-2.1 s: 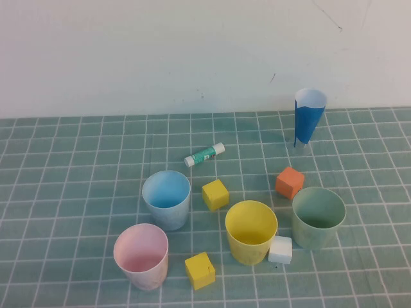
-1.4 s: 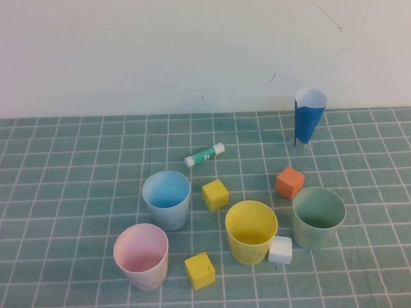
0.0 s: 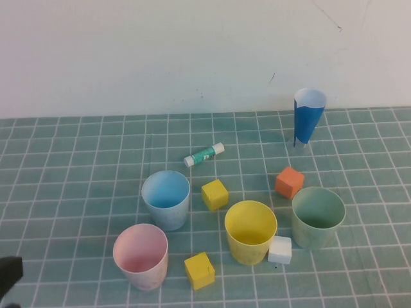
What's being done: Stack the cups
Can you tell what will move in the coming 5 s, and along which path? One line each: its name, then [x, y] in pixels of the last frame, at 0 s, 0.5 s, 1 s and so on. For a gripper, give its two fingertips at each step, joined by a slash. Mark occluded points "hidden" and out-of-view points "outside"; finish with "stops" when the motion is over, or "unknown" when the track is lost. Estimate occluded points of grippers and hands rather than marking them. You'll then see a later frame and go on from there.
pink cup: [141, 257] [141, 257] [141, 257] [141, 257] [142, 257] [147, 257] [133, 229] [150, 169] [167, 181] [163, 197] [167, 198]
robot's left gripper: [17, 268]/[17, 268] [65, 226]/[65, 227] [98, 241]/[114, 249] [109, 236]/[139, 248] [104, 254]/[133, 266] [130, 246]/[133, 247] [106, 210]/[107, 211] [132, 163]/[133, 163] [152, 167]/[153, 167] [142, 176]/[157, 181] [114, 108]/[119, 109]

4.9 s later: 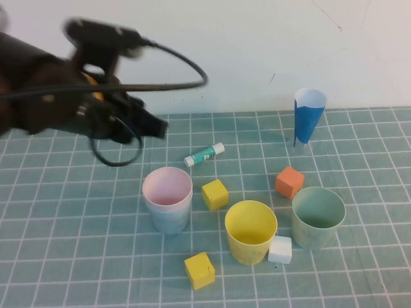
green cup: [319, 218] [319, 218] [319, 218] [319, 218] [319, 218] [319, 218] [319, 218] [324, 196] [305, 177] [259, 205] [256, 220]
robot's left gripper: [126, 121]/[139, 124] [37, 208]/[37, 208] [16, 277]/[17, 277] [17, 285]/[17, 285] [13, 287]/[13, 287] [9, 285]/[9, 285] [7, 289]/[7, 289] stops
robot's right gripper: outside outside outside outside [376, 200]/[376, 200] [342, 217]/[356, 199] [328, 211]/[346, 193] [336, 193]/[337, 192] [301, 148]/[302, 147] [263, 181]/[264, 180] [272, 184]/[274, 182]

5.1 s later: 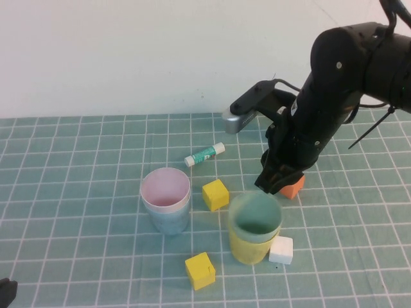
pink cup: [166, 198] [166, 198] [166, 198] [166, 198] [166, 198] [166, 198] [166, 198] [166, 198] [190, 189] [213, 181] [236, 172]
light blue cup: [166, 203] [166, 203] [166, 203] [166, 203] [166, 203] [166, 203] [166, 203] [166, 203] [191, 195] [216, 186] [240, 177]
robot's left gripper: [6, 290]/[7, 290] [6, 290]/[7, 290] [5, 295]/[5, 295] [4, 299]/[4, 299] outside [53, 224]/[66, 229] [120, 164]/[145, 173] [131, 186]/[154, 192] [156, 202]/[166, 203] [150, 168]/[152, 169] [220, 169]/[222, 170]
robot's right gripper: [269, 188]/[273, 183] [277, 191]/[287, 181] [264, 203]/[283, 189] [258, 223]/[276, 211] [261, 205]/[276, 193] [283, 147]/[299, 132] [323, 170]/[339, 151] [369, 213]/[384, 191] [377, 215]/[391, 193] [395, 236]/[409, 214] [395, 228]/[408, 208]

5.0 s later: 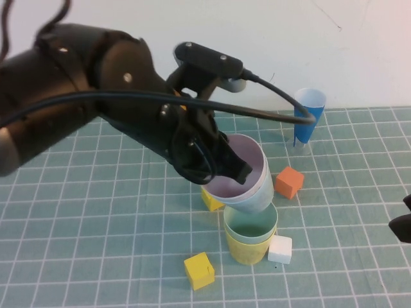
pink cup: [236, 172] [239, 190] [244, 203] [252, 208] stops
light blue cup: [240, 177] [242, 196] [245, 209] [251, 214] stops
robot's left gripper: [220, 169]/[222, 170] [226, 189]/[228, 190] [222, 183]/[239, 192] [180, 155]/[180, 155] outside outside stops
robot's right gripper: [395, 228]/[408, 208] [405, 272]/outside outside outside outside outside outside outside outside outside outside

